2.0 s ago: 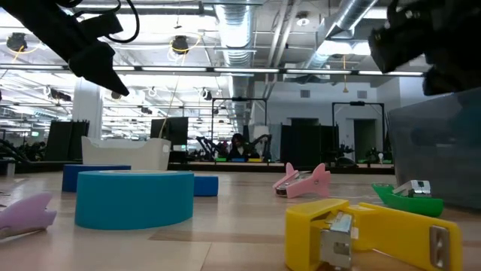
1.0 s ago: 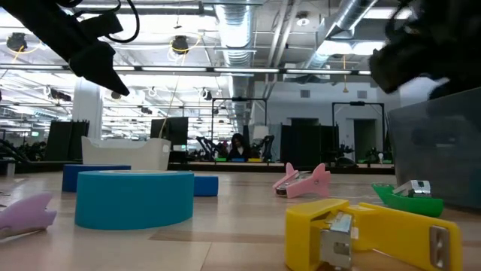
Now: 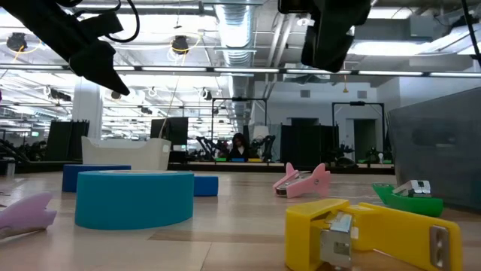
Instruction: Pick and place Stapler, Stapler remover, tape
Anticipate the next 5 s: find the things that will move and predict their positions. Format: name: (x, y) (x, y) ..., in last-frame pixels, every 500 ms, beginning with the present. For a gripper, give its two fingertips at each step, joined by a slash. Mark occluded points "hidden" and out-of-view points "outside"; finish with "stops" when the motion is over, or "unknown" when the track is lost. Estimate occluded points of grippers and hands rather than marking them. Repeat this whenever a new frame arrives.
pink staple remover: (302, 183) (302, 183) (302, 183) (302, 183) (294, 181) (289, 182) (289, 182) (289, 182) (289, 182) (289, 182) (264, 155)
robot's right gripper: (320, 53)/(316, 66) (302, 85)/(298, 92) (283, 87)/(281, 93) (305, 114)/(298, 120) (323, 172)/(315, 176) (309, 168)/(303, 172) (301, 171)/(294, 175) (296, 165)/(289, 171) (292, 167)/(285, 173) (287, 187)/(282, 190) (260, 163)/(258, 165)

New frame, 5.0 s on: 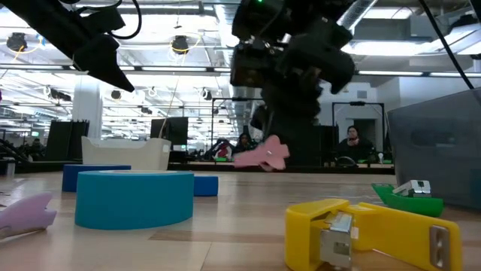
pink staple remover: (264, 155) (222, 125) (178, 67) (197, 61) (208, 60) (208, 66) (215, 77) (210, 74) (207, 71) stops
robot's left gripper: (133, 90)/(133, 90) (136, 88)/(136, 88) (144, 80)/(144, 80) (177, 55)/(177, 55) (176, 58)/(176, 57) (185, 79)/(185, 75) (194, 76)/(196, 58) (196, 76)/(197, 58) (200, 81)/(201, 65) (206, 69)/(206, 58) (206, 66)/(206, 60)
robot's right gripper: (260, 163)/(258, 165) (215, 130)/(214, 132) (180, 74)/(180, 76) (202, 59)/(203, 60) (216, 71)/(216, 70) (212, 67)/(212, 65) (218, 78)/(218, 76) (214, 74)/(214, 72) (210, 71)/(210, 69) stops

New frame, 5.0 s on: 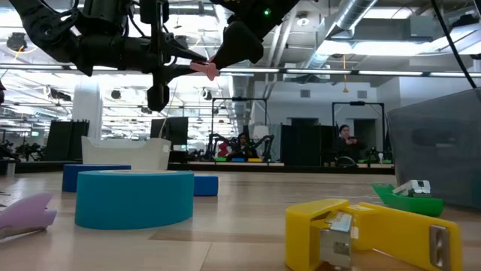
pink staple remover: (205, 69) (206, 69) (207, 68) (204, 58) (171, 55) (130, 54) (89, 52) hidden hidden hidden hidden
robot's left gripper: (206, 66)/(206, 60) (206, 65)/(206, 62) (206, 65)/(206, 62) (204, 59)/(204, 56) (180, 36)/(179, 35) (133, 31)/(132, 29) (81, 55)/(80, 53) outside outside outside outside
robot's right gripper: (210, 71)/(211, 69) (210, 71)/(211, 69) (216, 74)/(217, 71) (250, 72)/(251, 69) (289, 58)/(289, 57) (317, 79)/(318, 78) (323, 91)/(324, 90) (319, 91)/(321, 90) (316, 88)/(317, 88) stops

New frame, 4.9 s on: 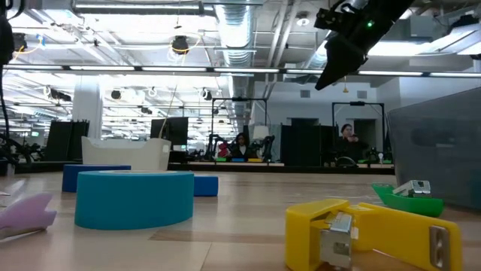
dark blue tape roll: (96, 178) (96, 178) (96, 178) (96, 178) (96, 178) (107, 167) (158, 108) (190, 72) (210, 51) (222, 35) (222, 37)
robot's left gripper: outside (59, 48)/(58, 47) (126, 100)/(125, 100) (123, 142)/(114, 140) (114, 179)/(101, 180) (128, 175)/(127, 175) (190, 98)/(190, 97) (203, 72)/(203, 72) (223, 61)/(223, 60) (231, 38)/(231, 37) (230, 40)/(230, 39)
robot's right gripper: (315, 89)/(316, 88) (313, 87)/(314, 86) (313, 87)/(314, 87) (315, 89)/(316, 88) (315, 89)/(316, 88) (315, 89)/(316, 88) (322, 91)/(322, 90) (326, 63)/(327, 63) (330, 62)/(331, 64) (314, 29)/(315, 32) (310, 36)/(311, 39)

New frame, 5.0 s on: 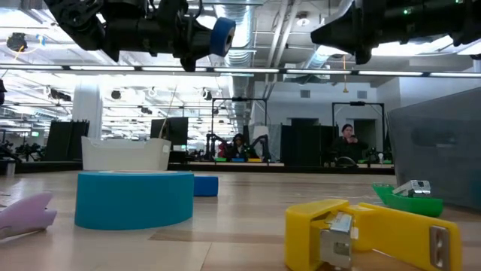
dark blue tape roll: (222, 37) (222, 36) (222, 36) (222, 36) (221, 35) (228, 46) (251, 57) (341, 64) (427, 56) hidden hidden
robot's left gripper: (230, 40)/(230, 39) (230, 40)/(230, 39) (230, 40)/(230, 39) (230, 40)/(230, 39) (230, 40)/(230, 39) (230, 41)/(230, 38) (227, 51)/(227, 45) (226, 55)/(226, 50) stops
robot's right gripper: (310, 36)/(311, 39) (310, 36)/(310, 38) (276, 17)/(275, 25) (230, 24)/(233, 37) (219, 22)/(222, 31) (221, 32)/(222, 34) (241, 56)/(242, 56) (347, 47)/(346, 49) (470, 40)/(468, 44) outside outside

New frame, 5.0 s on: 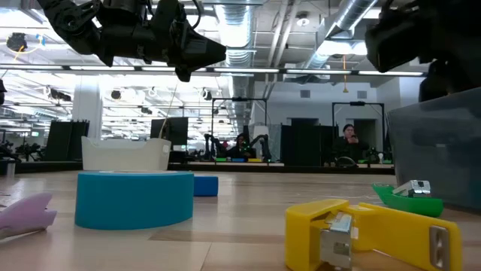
robot's left gripper: (226, 55)/(226, 50) (226, 56)/(226, 50) (226, 56)/(226, 50) (226, 56)/(226, 50) (226, 56)/(226, 50) (226, 56)/(226, 50) (225, 63)/(225, 57) (225, 60)/(224, 54) (225, 59)/(224, 52) (222, 69)/(221, 62) (219, 74)/(218, 67)
robot's right gripper: outside (451, 35)/(444, 68) (342, 48)/(336, 59) (303, 54)/(298, 61) (284, 42)/(278, 46) (271, 62)/(264, 64) (292, 87)/(290, 88) (334, 72)/(334, 72) (345, 92)/(345, 92) (376, 145)/(376, 145) (397, 155)/(390, 157)

